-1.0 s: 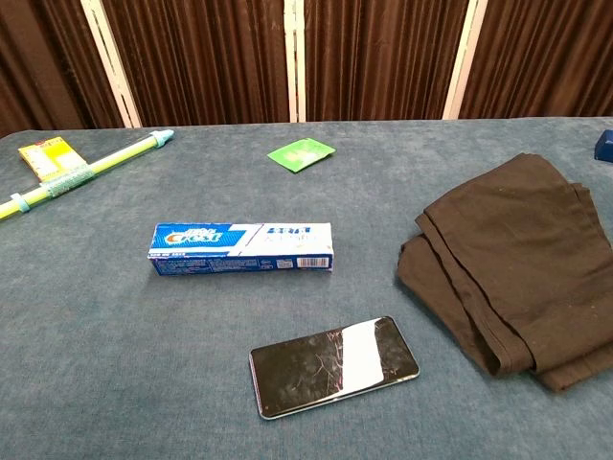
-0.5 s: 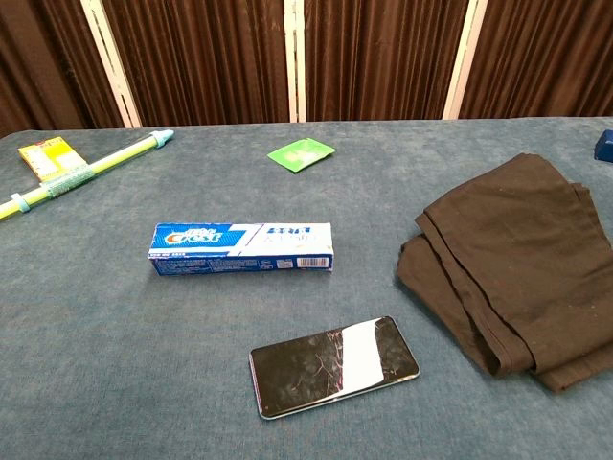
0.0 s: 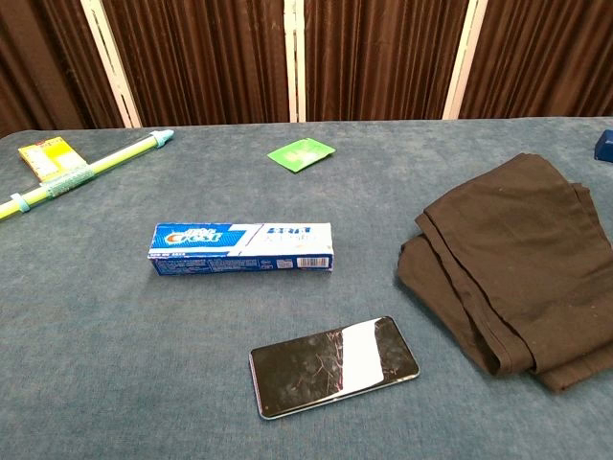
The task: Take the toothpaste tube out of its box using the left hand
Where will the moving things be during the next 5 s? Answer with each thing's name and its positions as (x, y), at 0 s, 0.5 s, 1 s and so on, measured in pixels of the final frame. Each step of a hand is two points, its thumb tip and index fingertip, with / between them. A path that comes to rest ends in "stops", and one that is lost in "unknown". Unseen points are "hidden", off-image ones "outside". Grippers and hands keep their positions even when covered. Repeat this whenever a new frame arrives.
blue and white toothpaste box: (241, 248) (241, 248) (241, 248) (241, 248) (241, 248) (241, 248) (234, 242) (199, 208) (151, 151) (103, 88) (84, 46)
blue and white toothpaste tube: hidden hidden hidden hidden hidden hidden hidden hidden hidden (161, 118) (288, 158)
left robot hand: outside outside (102, 221)/(153, 144) (146, 244)/(191, 175) (189, 267)/(225, 205) (203, 275)/(231, 222) (196, 262)/(222, 219) (161, 222)/(188, 179) (111, 168)/(136, 122) (51, 94)/(92, 49) (28, 40)/(78, 6)

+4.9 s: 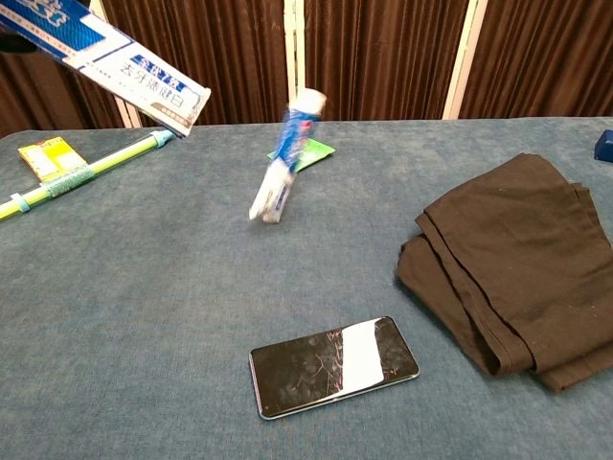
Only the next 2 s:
blue and white toothpaste box: (86, 52) (85, 49) (121, 141) (139, 225) (139, 257)
blue and white toothpaste tube: (287, 156) (288, 163) (288, 168) stops
left robot hand: (32, 46)/(82, 8) (24, 46)/(72, 18) (70, 155)/(108, 110) (86, 239)/(129, 157) outside

